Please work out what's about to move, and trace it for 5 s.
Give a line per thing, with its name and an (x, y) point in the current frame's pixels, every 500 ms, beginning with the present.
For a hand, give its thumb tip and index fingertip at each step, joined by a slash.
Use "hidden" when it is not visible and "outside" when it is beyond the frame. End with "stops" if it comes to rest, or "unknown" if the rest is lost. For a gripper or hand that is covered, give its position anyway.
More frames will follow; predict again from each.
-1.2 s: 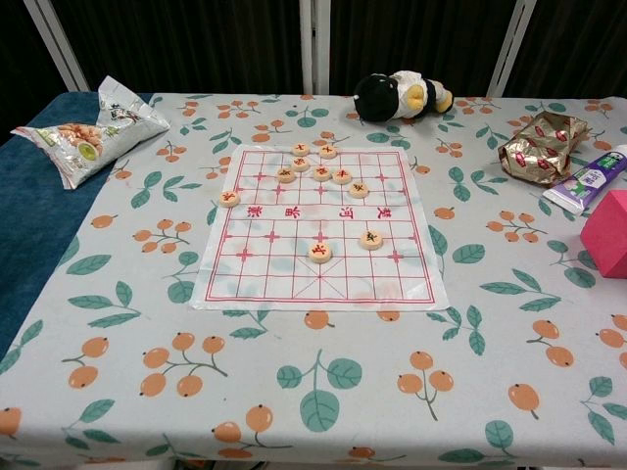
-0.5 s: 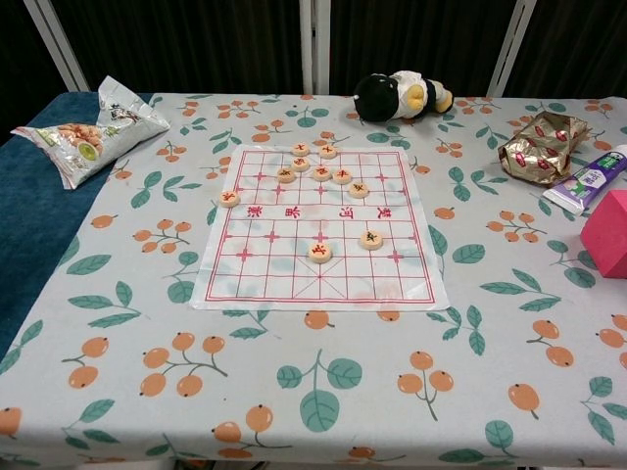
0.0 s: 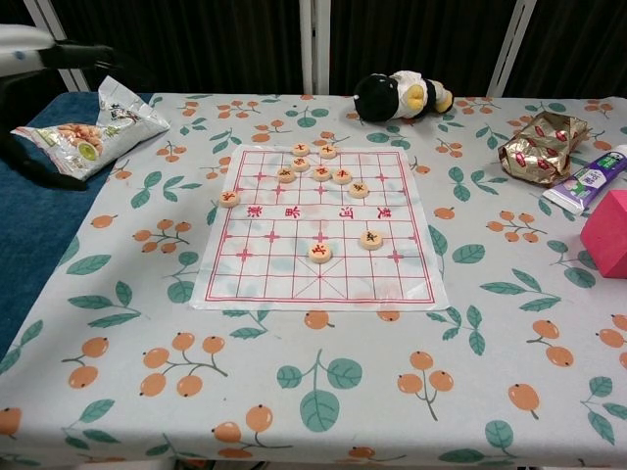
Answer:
wooden xiangqi piece with black character: (285, 175) (285, 175) (285, 175) (285, 175) (285, 175) (285, 175) (286, 176) (290, 176) (278, 163) stops
left robot hand: (84, 186)/(143, 80) (214, 188)/(250, 119) (266, 178)/(285, 129) (279, 178)/(291, 143) (280, 182)/(288, 155) (279, 185)/(284, 164) (281, 183)/(285, 165) (286, 184)/(287, 167) (273, 171)/(275, 155) (270, 170)/(272, 153) (272, 169)/(277, 145)

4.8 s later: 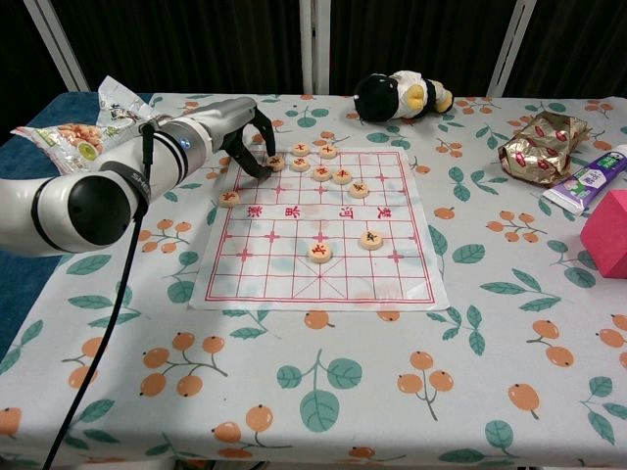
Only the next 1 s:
left robot hand: (270, 171)/(272, 155) (275, 164)/(284, 131) (266, 133)/(268, 88)

